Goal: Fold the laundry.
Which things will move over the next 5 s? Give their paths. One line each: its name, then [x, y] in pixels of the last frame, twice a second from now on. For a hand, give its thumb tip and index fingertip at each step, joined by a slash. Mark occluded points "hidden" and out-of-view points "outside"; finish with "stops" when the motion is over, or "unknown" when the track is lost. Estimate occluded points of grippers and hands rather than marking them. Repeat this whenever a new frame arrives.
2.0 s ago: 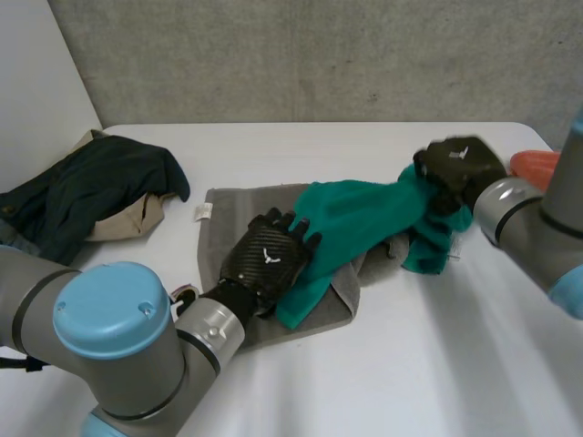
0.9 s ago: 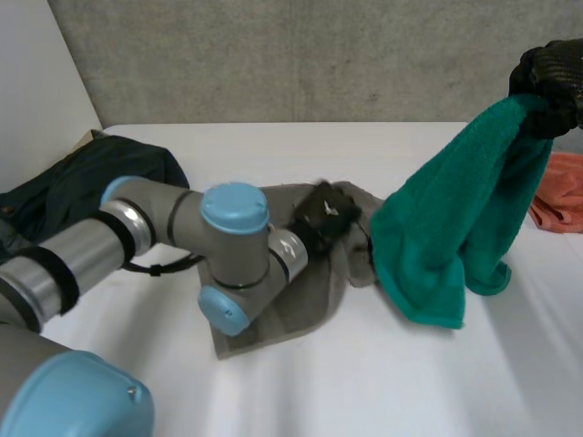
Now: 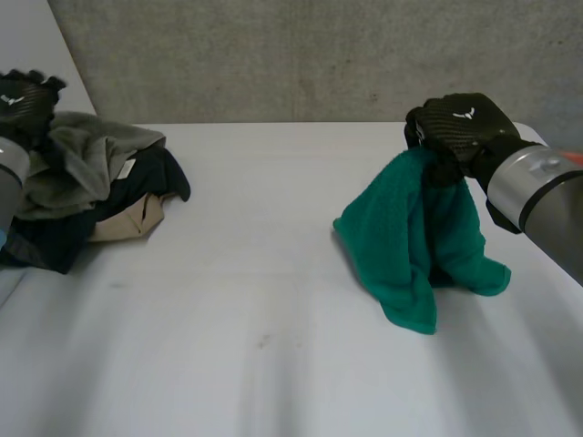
green towel: [418, 239] [369, 237] [332, 252] [319, 260] [319, 260] [312, 258] [320, 258] [327, 258] [323, 257] [310, 255] [298, 253]
left robot hand: [58, 168]/[64, 85] [299, 277]/[306, 191] [268, 239]/[277, 204] [220, 236]/[237, 160] [219, 317]/[259, 269] [204, 248]/[225, 206] [208, 250]/[228, 210] [212, 252]/[232, 213] [210, 247]/[226, 212] [203, 237]/[214, 208] [195, 227]/[203, 203]
right robot hand: [431, 178]/[413, 150] [383, 176]/[359, 140] [392, 209]/[368, 177] [405, 210]/[383, 129] [403, 344]/[361, 283] [393, 284]/[369, 262] [390, 308]/[366, 269] [387, 331]/[363, 275] [377, 333]/[357, 273] [364, 322]/[350, 266] [351, 310]/[343, 258]

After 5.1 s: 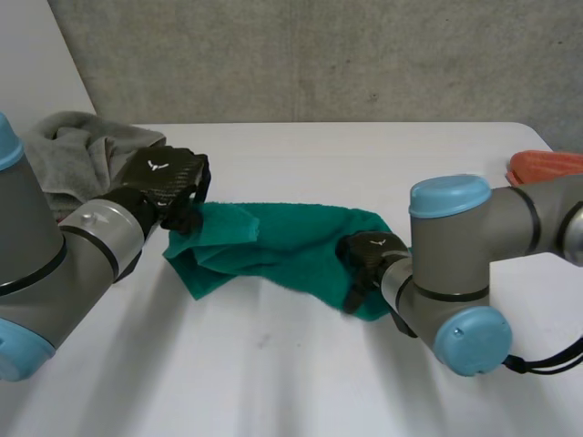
green towel: [296, 253] [303, 173] [310, 94] [320, 206] [318, 236] [316, 238] [315, 235] [314, 233] [332, 237] [334, 163] [332, 131]
left robot hand: [194, 225]/[200, 202] [170, 160]/[177, 137] [146, 95]/[153, 72] [166, 227]/[182, 194] [171, 288]/[191, 241] [168, 292]/[186, 250] [157, 267]/[168, 233] [146, 242]/[149, 217] [131, 217]/[139, 195] [121, 138]/[132, 117] [108, 162]/[119, 138]
right robot hand: [349, 308]/[342, 257] [399, 219]/[389, 173] [449, 131]/[436, 90] [433, 229]/[412, 198] [429, 268]/[406, 234] [439, 273]/[420, 242] [455, 271]/[443, 243] [470, 268]/[466, 245] [532, 234]/[517, 210] [554, 150]/[537, 122] [559, 159]/[540, 129]

